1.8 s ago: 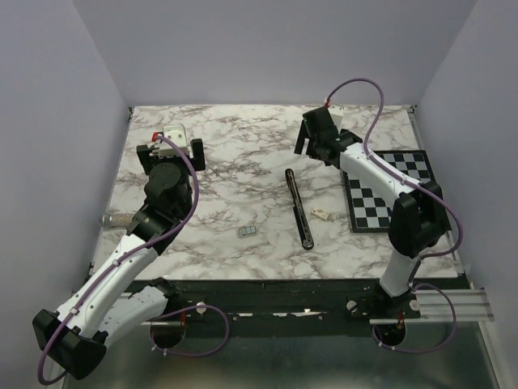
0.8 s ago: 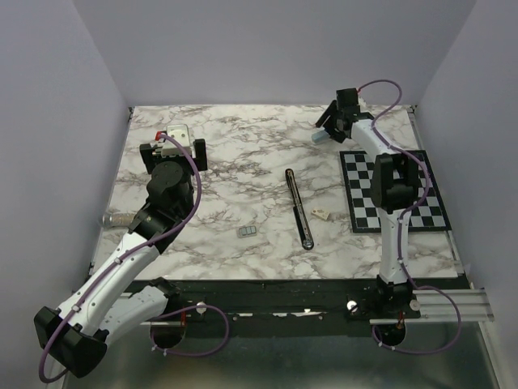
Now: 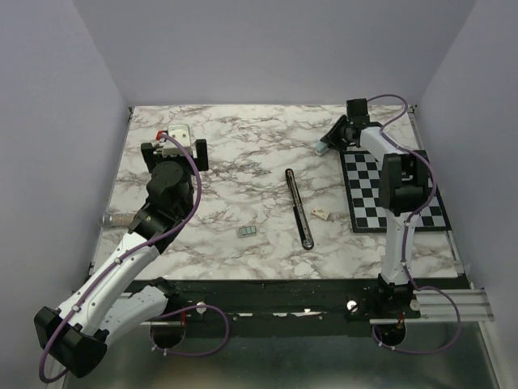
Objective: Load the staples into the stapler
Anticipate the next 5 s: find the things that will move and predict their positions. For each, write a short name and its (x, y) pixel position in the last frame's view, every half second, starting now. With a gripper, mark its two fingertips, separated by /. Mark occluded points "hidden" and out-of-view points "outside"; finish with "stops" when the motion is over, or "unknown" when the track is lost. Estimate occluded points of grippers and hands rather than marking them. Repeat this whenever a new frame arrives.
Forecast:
light blue stapler: (324, 147) (326, 168) (330, 175) (330, 175) (332, 177) (311, 181) (297, 198) (291, 209) stops
robot's left gripper: (160, 144)/(194, 142) (168, 142)/(202, 142) (170, 142)/(203, 143) (171, 142)/(205, 143) (181, 140)/(214, 145) (234, 151)/(255, 176) (276, 189)/(280, 221) (284, 202)/(285, 228) (286, 212)/(286, 222) (286, 209)/(286, 219) (285, 208)/(286, 218)
robot's right gripper: (323, 141)/(328, 146) (322, 169)/(329, 171) (321, 173)/(336, 175) (326, 169)/(339, 171) (328, 171)/(335, 171) (310, 167)/(317, 164) (297, 204)/(299, 195) (291, 214)/(291, 205) (290, 220)/(290, 210) (286, 218)/(287, 200) (282, 211)/(282, 203)

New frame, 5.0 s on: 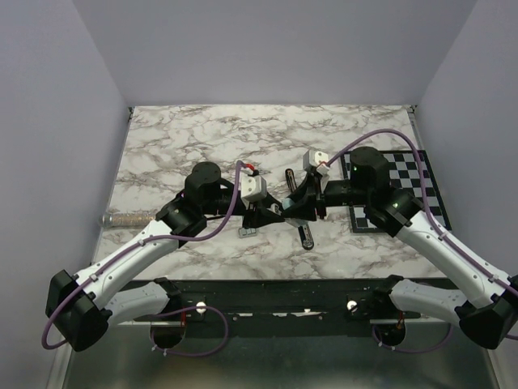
light blue stapler: (290, 212) (287, 208) (281, 208) (278, 207) (282, 195) (284, 205) (286, 208) (287, 208) (287, 209) (286, 208) (281, 204)
robot's left gripper: (285, 208)/(286, 218) (276, 199)/(278, 209) (257, 209)/(260, 217) (254, 210)/(256, 217) (229, 188)/(244, 202) (258, 184)/(270, 209) (283, 197)/(288, 215) (289, 204)/(291, 213) (293, 211)/(294, 214) (292, 208)/(293, 210) (280, 201)/(281, 202)
robot's right gripper: (282, 211)/(282, 203) (293, 198)/(293, 189) (299, 196)/(299, 188) (297, 190)/(296, 183) (302, 186)/(302, 176) (299, 197)/(298, 187) (299, 200)/(298, 190) (299, 199)/(298, 190) (298, 200)/(297, 191) (297, 200)/(296, 191) (299, 193)/(306, 167)

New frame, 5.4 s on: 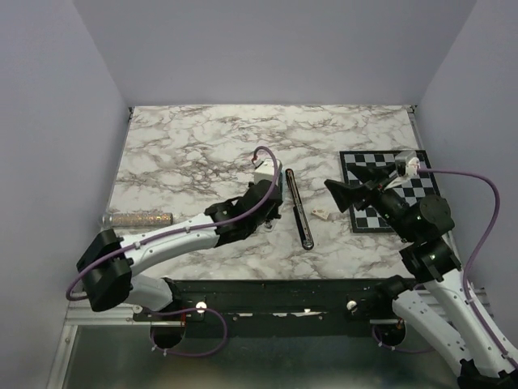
robot's left gripper: (277, 199)/(278, 199) (275, 200)/(276, 200) (269, 199)/(271, 199) (269, 199)/(271, 198) (260, 199)/(281, 195) (253, 182)/(280, 179) (226, 190)/(252, 185) (231, 215)/(248, 212) (236, 224)/(246, 221) (238, 226)/(244, 225) (240, 228)/(244, 227)
robot's right gripper: (328, 179)/(349, 165) (356, 182)/(381, 182) (353, 184)/(378, 184) (351, 184)/(376, 185) (348, 186)/(373, 185) (328, 190)/(353, 185) (316, 203)/(338, 198) (320, 206)/(342, 203) (319, 202)/(341, 199) stops

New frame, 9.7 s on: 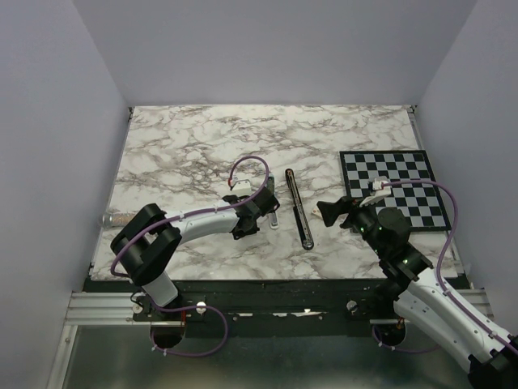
robot's left gripper: (242, 231)/(246, 230) (243, 230)/(245, 229) (254, 214)/(256, 214) (275, 205)/(276, 205) stops

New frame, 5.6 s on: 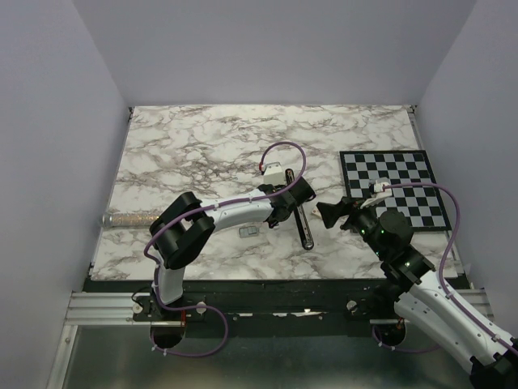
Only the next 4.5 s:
robot's left gripper: (272, 209)/(274, 208) (272, 209)/(274, 209) (272, 211)/(274, 210) (269, 211)/(276, 210) (263, 207)/(282, 203) (241, 208)/(267, 204) (242, 211)/(265, 217) (253, 208)/(275, 218) (255, 209)/(276, 219) (261, 210)/(279, 219)
robot's right gripper: (319, 202)/(342, 197) (319, 202)/(342, 197) (319, 202)/(342, 197) (319, 202)/(341, 197) (318, 204)/(340, 198) (300, 206)/(322, 198) (273, 184)/(296, 177) (260, 175)/(280, 170) (261, 180)/(275, 176) (264, 180)/(271, 177)

